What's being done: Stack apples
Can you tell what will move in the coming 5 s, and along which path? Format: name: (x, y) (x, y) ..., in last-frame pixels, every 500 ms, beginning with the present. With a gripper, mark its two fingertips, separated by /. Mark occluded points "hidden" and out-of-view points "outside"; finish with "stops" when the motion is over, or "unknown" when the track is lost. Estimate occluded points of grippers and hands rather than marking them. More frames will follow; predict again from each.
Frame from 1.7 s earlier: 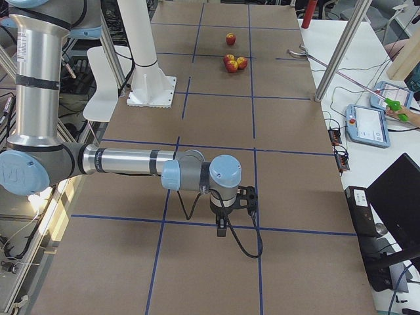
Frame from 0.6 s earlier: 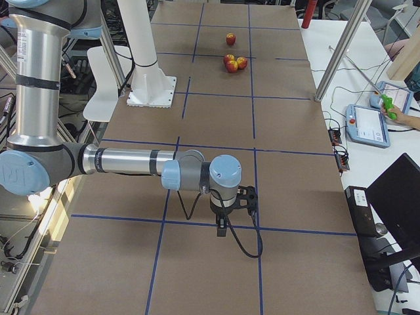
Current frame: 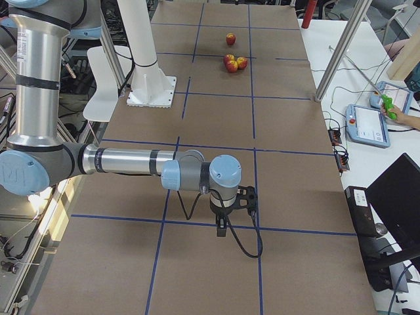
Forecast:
red-yellow apple: (230, 39) (230, 39) (230, 39) (230, 39) (230, 39) (230, 38) (230, 37) (232, 42) (234, 47) (235, 51) (235, 52)
right gripper: outside (235, 34)/(235, 31) (234, 36)/(234, 33) (233, 40)/(233, 36) (232, 42)/(232, 38) (232, 40)/(232, 37) (231, 39)/(231, 36) (233, 45)/(233, 41) (236, 50)/(235, 46) (238, 55)/(237, 51) (237, 56)/(237, 52)

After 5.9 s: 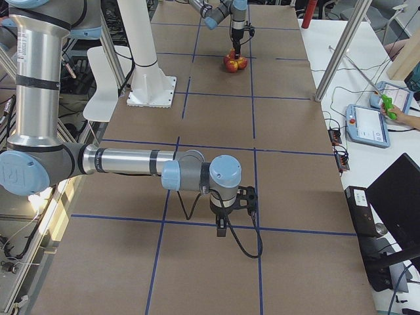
right gripper: (237, 58)/(236, 54) (240, 49)/(239, 45) (242, 40)/(242, 36) (245, 31)/(244, 27) outside outside outside outside outside outside outside

